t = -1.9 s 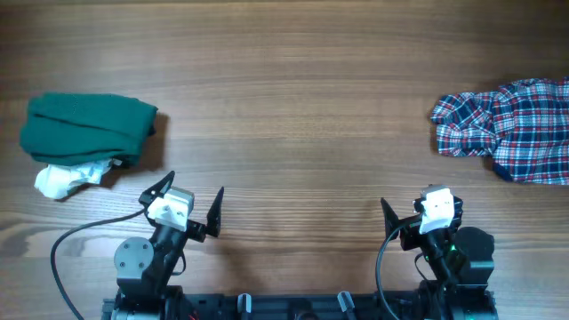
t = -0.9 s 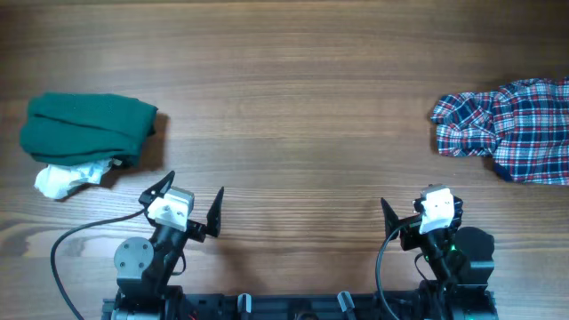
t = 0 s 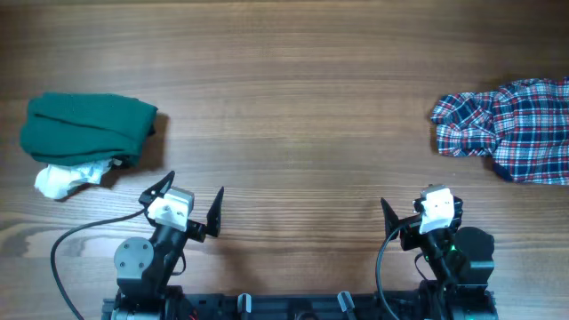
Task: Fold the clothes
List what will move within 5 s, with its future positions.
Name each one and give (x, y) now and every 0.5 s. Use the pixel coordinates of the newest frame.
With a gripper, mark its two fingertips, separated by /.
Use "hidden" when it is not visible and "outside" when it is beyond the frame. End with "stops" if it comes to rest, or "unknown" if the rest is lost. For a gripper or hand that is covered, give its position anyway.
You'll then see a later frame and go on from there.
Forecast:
plaid sleeveless dress: (514, 130) (514, 130) (514, 130) (514, 130) (514, 130) (514, 130) (513, 130) (489, 104) (405, 68) (466, 97) (454, 116)
robot's left gripper: (175, 173)/(220, 188) (175, 173)/(221, 188) (192, 177)/(232, 193) (171, 138)/(215, 137) (200, 129)/(236, 120) (201, 140)/(237, 130) (201, 138)/(237, 129) (201, 131)/(237, 122) (201, 120)/(237, 113) stops
robot's right gripper: (384, 200)/(428, 187) (384, 199)/(428, 187) (373, 188)/(413, 168) (388, 141)/(426, 138) (385, 103)/(422, 120) (512, 95)/(544, 129) (504, 110)/(528, 136) (512, 111)/(513, 111) (420, 32)/(420, 32) (562, 10)/(562, 10) outside

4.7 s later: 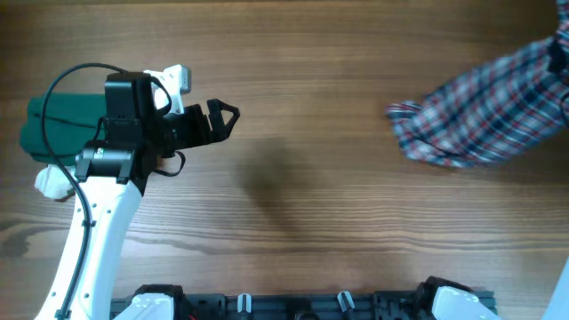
plaid sleeveless dress: (491, 108) (430, 121) (369, 133) (370, 133) (372, 133) (373, 133) (322, 124) (296, 125) (283, 127) (306, 124) (335, 154)
robot's left gripper: (201, 120)/(237, 113) (200, 120)/(237, 113) (201, 118)/(237, 111) (229, 123)/(262, 117) (256, 113)/(275, 110) (256, 96)/(256, 96) (209, 42)/(209, 42) (201, 42)/(201, 42) (201, 43)/(201, 43) (177, 34)/(177, 34) (148, 62)/(154, 61)
robot's right gripper: outside (489, 32)/(491, 33) (385, 56)/(423, 64) (351, 83)/(387, 88) (351, 89)/(386, 94) (358, 92)/(390, 97) (396, 93)/(433, 102) (374, 134)/(414, 142) (372, 160)/(373, 160) (457, 108)/(458, 108) (475, 110)/(476, 111)

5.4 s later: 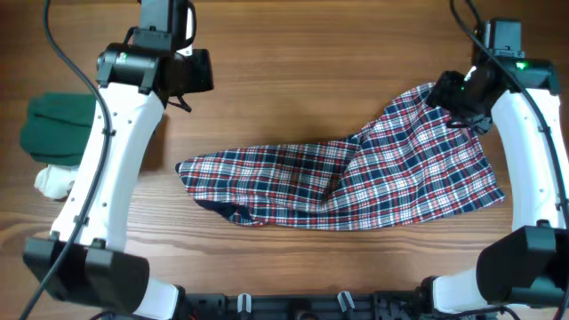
plaid sleeveless dress: (365, 172) (365, 172) (365, 172) (358, 154) (352, 137) (354, 137) (356, 139) (356, 139) (356, 139) (319, 146) (305, 149)
robot's left gripper: (190, 75)/(203, 74) (225, 109)/(239, 109) (225, 104)/(241, 104) (222, 103)/(245, 103) (221, 102)/(246, 102) (222, 123)/(243, 122) (272, 216)/(291, 218) (270, 197)/(291, 202) (291, 201)/(292, 201) (232, 121)/(232, 121) (224, 119)/(224, 119)
robot's right gripper: (432, 101)/(463, 118) (429, 102)/(466, 119) (428, 101)/(433, 103) (424, 115)/(431, 118) (467, 45)/(468, 45) (432, 79)/(457, 99) (435, 89)/(466, 110) (433, 97)/(464, 118) (433, 98)/(464, 119) (438, 97)/(470, 116) (403, 140)/(431, 155)

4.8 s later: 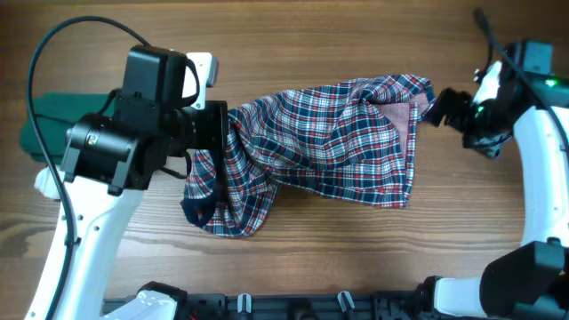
plaid sleeveless dress: (305, 149) (305, 149) (305, 149) (324, 146) (372, 156) (365, 154) (344, 148) (325, 143) stops
robot's left gripper: (224, 119)/(224, 119) (224, 119)/(224, 119) (224, 117)/(224, 117) (215, 113)/(215, 113) (171, 106)/(171, 106) (209, 58)/(210, 58) (156, 63)/(197, 61) (129, 111)/(177, 108) (197, 196)/(230, 189) (212, 206)/(236, 196) (224, 201)/(224, 201)
robot's right gripper: (425, 121)/(462, 142) (381, 161)/(403, 171) (387, 179)/(389, 180) (496, 88)/(496, 88) outside (519, 41)/(520, 41) (473, 66)/(507, 83) (497, 77)/(551, 101) (409, 168)/(444, 196) (386, 206)/(414, 238) (406, 201)/(407, 203)

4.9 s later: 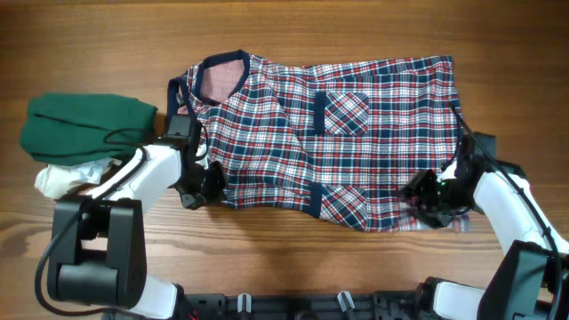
plaid sleeveless dress: (325, 143) (325, 143) (325, 143) (326, 146) (326, 152) (321, 156) (313, 156) (315, 156) (339, 158) (351, 160) (352, 160)
robot's left gripper: (224, 200)/(224, 199) (220, 195)/(220, 195) (219, 194)/(219, 194) (218, 195)/(218, 195) (199, 176)/(199, 176) (215, 126)/(215, 126) (194, 106)/(217, 103) (226, 173)/(234, 173) (213, 195)/(224, 193) (192, 167)/(206, 164) (195, 133)/(222, 127)
robot's right gripper: (398, 197)/(411, 212) (395, 201)/(420, 233) (427, 207)/(446, 246) (442, 216)/(443, 216) (484, 183)/(484, 184) (467, 125)/(467, 126) (432, 132)/(444, 146) (389, 151)/(402, 160) (409, 184)/(409, 184) (443, 188)/(443, 188) (425, 141)/(447, 164)

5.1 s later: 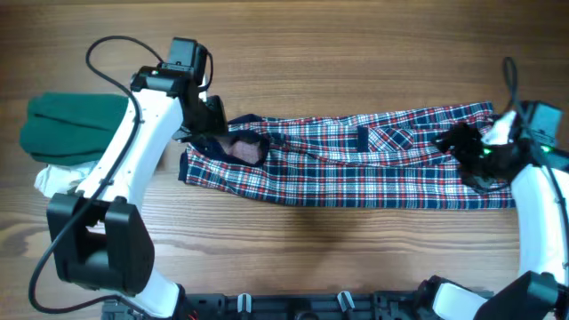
plaid sleeveless dress: (352, 160) (352, 160) (352, 160) (358, 160) (410, 153) (380, 148) (357, 157) stops
robot's left gripper: (201, 133)/(223, 129) (226, 138)/(247, 136) (225, 138)/(248, 136) (226, 136)/(248, 134) (227, 138)/(247, 136) (169, 95)/(200, 88) (159, 97)/(191, 88) (304, 141)/(304, 141) (331, 159)/(332, 160) (256, 166)/(256, 166) (320, 159)/(320, 160)
robot's right gripper: (436, 141)/(459, 169) (493, 169)/(506, 207) (504, 148)/(522, 179) (456, 140)/(467, 153) (536, 121)/(537, 123) (394, 93)/(396, 94) (343, 116)/(385, 115) (404, 130)/(404, 130) (384, 170)/(384, 170) stops

